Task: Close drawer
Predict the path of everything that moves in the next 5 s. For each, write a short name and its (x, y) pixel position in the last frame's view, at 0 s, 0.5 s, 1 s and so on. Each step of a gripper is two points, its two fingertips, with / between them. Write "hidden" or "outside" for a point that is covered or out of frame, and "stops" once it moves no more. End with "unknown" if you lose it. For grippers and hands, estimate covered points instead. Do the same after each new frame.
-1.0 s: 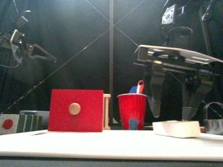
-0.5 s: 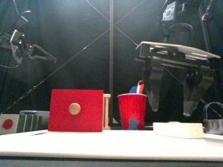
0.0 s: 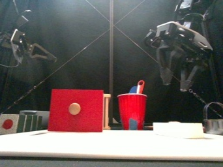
robot's left gripper: (51, 57)/(51, 57) (57, 56)/(57, 56) (57, 52)/(57, 52) (57, 52)/(57, 52) (57, 52)/(57, 52) (57, 52)/(57, 52) (64, 57)/(64, 57) (74, 66)/(74, 66) (86, 85)/(86, 85) (87, 100)/(87, 100) (87, 102)/(87, 102)
robot's right gripper: (161, 75)/(179, 83) (163, 62)/(170, 71) (155, 43)/(155, 56) (154, 40)/(153, 54) (154, 44)/(153, 57) (155, 44)/(154, 56) (154, 45)/(153, 45) (141, 45)/(141, 46) (123, 58)/(123, 59) (96, 75)/(96, 76) (69, 91)/(70, 92)

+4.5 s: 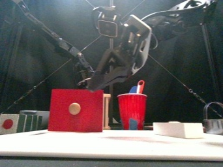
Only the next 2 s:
red drawer with wooden knob: (77, 111) (77, 111) (77, 111) (80, 111) (85, 112)
robot's right gripper: (94, 76)/(94, 76) (69, 93)/(70, 93) (72, 101)/(72, 101) (77, 103)/(77, 103) (82, 104)/(83, 104)

